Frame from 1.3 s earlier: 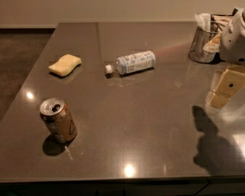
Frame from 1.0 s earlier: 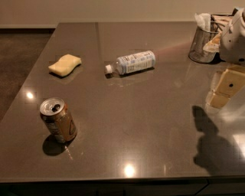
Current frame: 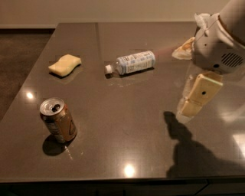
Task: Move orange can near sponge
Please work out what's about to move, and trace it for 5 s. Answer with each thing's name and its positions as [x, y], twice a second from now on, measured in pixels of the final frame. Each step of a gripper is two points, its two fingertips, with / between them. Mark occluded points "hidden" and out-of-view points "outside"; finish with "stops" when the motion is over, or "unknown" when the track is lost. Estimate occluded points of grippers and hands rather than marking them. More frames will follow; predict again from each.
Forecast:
orange can: [59, 121] [59, 121] [59, 121] [59, 121] [59, 121] [58, 119] [58, 118] [57, 115] [54, 99] [56, 81] [62, 70]
robot gripper: [181, 120]/[173, 55] [147, 136]/[142, 64] [112, 144]/[111, 72] [84, 144]/[91, 76] [57, 142]/[73, 78] [51, 136]/[65, 85] [46, 131]/[57, 92] [41, 124]/[50, 94] [38, 105]/[49, 80] [39, 85]/[50, 64] [46, 72]/[57, 54]

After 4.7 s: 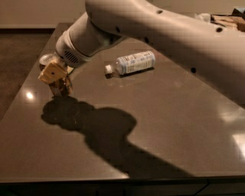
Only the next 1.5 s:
orange can: [56, 75] [64, 70] [67, 69] [68, 69]
robot gripper: [39, 78]/[51, 58] [49, 72]/[59, 54] [52, 70]/[63, 54] [54, 69]/[64, 53]

